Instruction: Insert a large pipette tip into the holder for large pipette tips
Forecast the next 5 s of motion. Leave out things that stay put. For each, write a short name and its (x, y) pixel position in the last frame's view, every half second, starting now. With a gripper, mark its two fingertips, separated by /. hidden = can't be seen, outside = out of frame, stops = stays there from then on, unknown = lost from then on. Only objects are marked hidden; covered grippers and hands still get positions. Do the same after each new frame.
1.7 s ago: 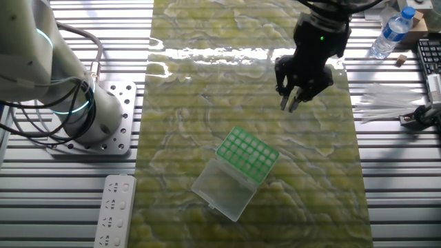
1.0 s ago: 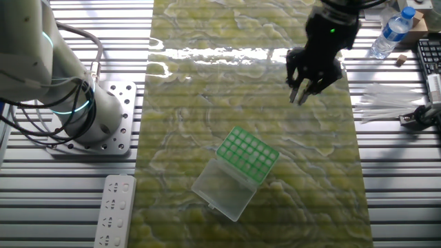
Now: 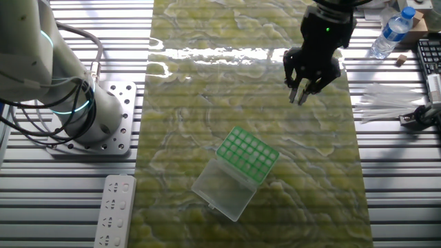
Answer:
clear large pipette tip: (294, 107) (287, 120) (277, 134) (273, 138) (271, 141) (271, 144) (271, 148) (271, 149) stops
gripper: (294, 101)/(299, 102) (289, 114)/(293, 115) (275, 129)/(280, 130) (273, 131)/(277, 132) (270, 133)/(275, 135) (268, 141)/(273, 142) (269, 143)/(274, 144) stops

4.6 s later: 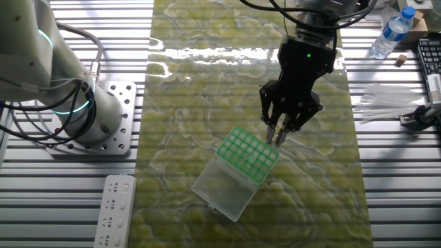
clear large pipette tip: (271, 149) (271, 153) (270, 156) (268, 160) (269, 160) (268, 160) (269, 160) (269, 159) (271, 157) (269, 156) (267, 155)
gripper: (272, 141)/(276, 143) (271, 144)/(276, 145) (269, 150)/(274, 151) (267, 153)/(272, 155) (269, 153)/(274, 154) (268, 154)/(273, 155) (269, 153)/(273, 154) (269, 153)/(274, 155) (271, 151)/(276, 152) (274, 146)/(279, 148) (269, 145)/(274, 147)

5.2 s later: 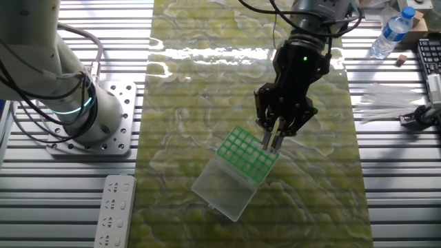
clear large pipette tip: (267, 155) (266, 148) (266, 143) (267, 142) (268, 141) (270, 139) (271, 137) (270, 139) (266, 142) (261, 146) (259, 151)
gripper: (266, 148)/(271, 150) (287, 145)/(292, 146) (260, 132)/(265, 135) (266, 136)/(271, 138) (269, 131)/(274, 133) (273, 129)/(278, 131) (272, 130)/(277, 132) (271, 131)/(276, 134) (269, 134)/(273, 137) (263, 140)/(267, 142) (262, 144)/(266, 146)

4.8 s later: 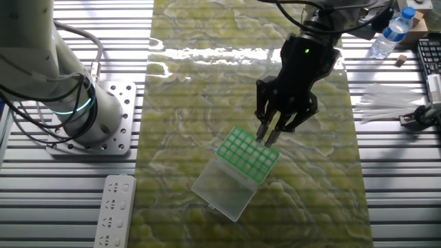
clear large pipette tip: (260, 147) (258, 156) (260, 156) (260, 157) (260, 158) stops
gripper: (262, 140)/(267, 143) (260, 149)/(264, 152) (262, 149)/(267, 152) (262, 151)/(267, 153) (261, 151)/(266, 153) (261, 152)/(265, 154) (259, 153)/(264, 155) stops

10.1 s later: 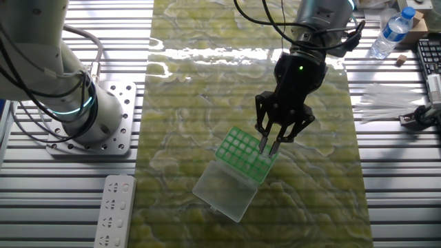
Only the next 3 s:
gripper: (265, 151)/(269, 153) (265, 151)/(270, 153) (264, 149)/(273, 153) (267, 147)/(270, 148) (271, 135)/(271, 135) (271, 116)/(271, 116) (269, 93)/(269, 93)

